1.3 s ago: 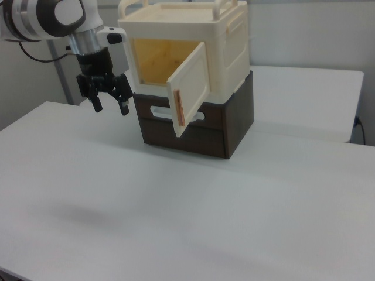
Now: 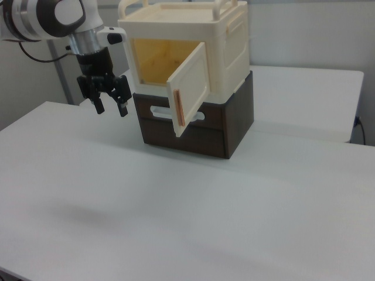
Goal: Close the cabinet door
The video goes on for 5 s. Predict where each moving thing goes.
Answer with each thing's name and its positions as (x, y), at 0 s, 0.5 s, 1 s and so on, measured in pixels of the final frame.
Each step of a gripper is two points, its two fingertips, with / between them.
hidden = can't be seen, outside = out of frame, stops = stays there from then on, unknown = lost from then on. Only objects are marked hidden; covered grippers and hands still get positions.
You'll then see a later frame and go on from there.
cream cabinet door: (190, 87) (190, 87) (190, 87) (190, 87) (190, 87) (183, 85) (175, 82) (168, 79) (168, 72) (169, 68) (171, 66)
gripper: (125, 115)/(103, 113) (115, 117)/(114, 117) (123, 109)/(123, 109) (139, 82)/(138, 82) (174, 69)/(173, 69) (188, 80)/(188, 80) (179, 79)/(179, 79) (166, 68)/(166, 68) (169, 63)/(169, 63) (173, 59)/(173, 59) (173, 71)/(173, 71)

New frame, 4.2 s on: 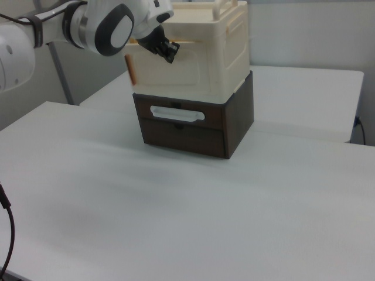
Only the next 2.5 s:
gripper: (171, 61)/(171, 61) (174, 59)/(173, 59) (168, 85)/(168, 85) (139, 109)/(139, 109) (134, 113)/(121, 111) (140, 111)/(114, 108)

